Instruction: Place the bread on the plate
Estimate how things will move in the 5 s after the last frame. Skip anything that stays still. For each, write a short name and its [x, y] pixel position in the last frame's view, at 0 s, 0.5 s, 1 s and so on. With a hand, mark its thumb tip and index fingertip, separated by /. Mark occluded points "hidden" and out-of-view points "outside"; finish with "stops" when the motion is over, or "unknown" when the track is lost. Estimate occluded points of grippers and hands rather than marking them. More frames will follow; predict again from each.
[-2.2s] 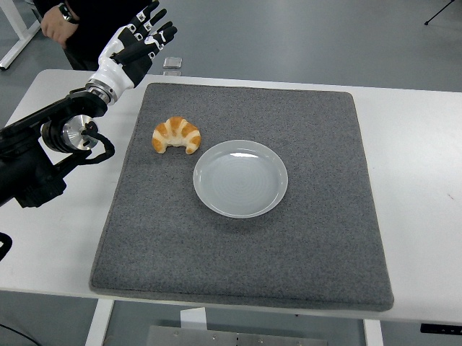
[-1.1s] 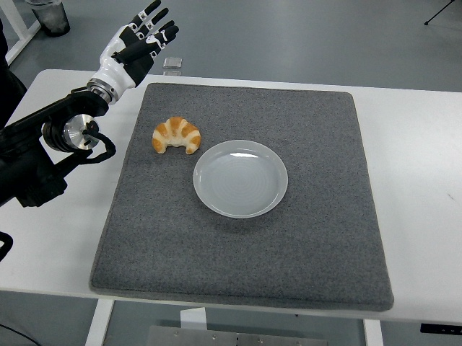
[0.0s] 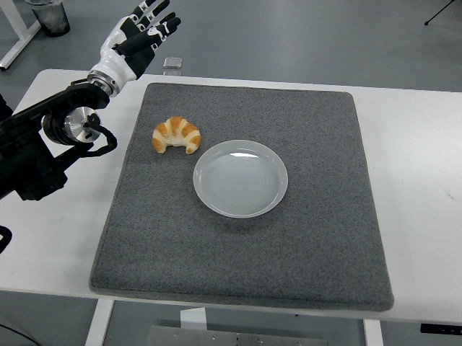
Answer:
croissant: [176, 134] [176, 134] [176, 134] [176, 134] [176, 134] [176, 134] [176, 134] [176, 134] [178, 134] [179, 126] [160, 94]
black and white robot hand: [179, 21]/[159, 0] [198, 1]/[181, 0] [226, 18]/[234, 0] [188, 96]/[213, 34] [174, 131]/[194, 79] [178, 148]/[192, 101] [184, 151]/[195, 105] [185, 152]/[196, 107] [186, 148]/[196, 117] [187, 137]/[197, 115] [169, 105]/[179, 83]

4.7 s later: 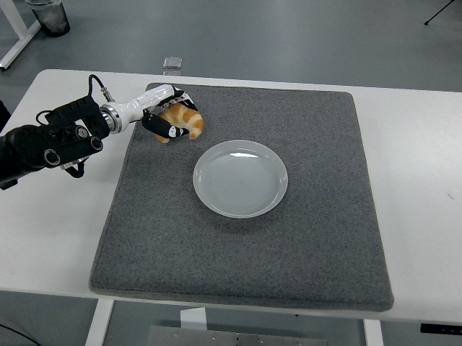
croissant: [180, 121] [148, 76] hidden hidden [273, 45] [269, 91] [256, 139] [240, 161] [233, 170] stops
black and white robot hand: [188, 132]/[197, 110] [157, 87]/[167, 66] outside outside [278, 65]/[305, 37] [273, 108]/[298, 83] [260, 154]/[281, 132] [245, 175]/[263, 154] [239, 183]/[256, 163] stops

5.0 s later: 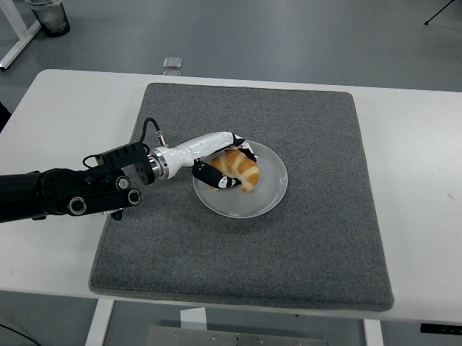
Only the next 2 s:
black and white robot hand: [240, 182]/[256, 161] [242, 183]/[262, 142] [253, 131]/[263, 74] [223, 36]/[213, 6] [174, 1]/[157, 0]

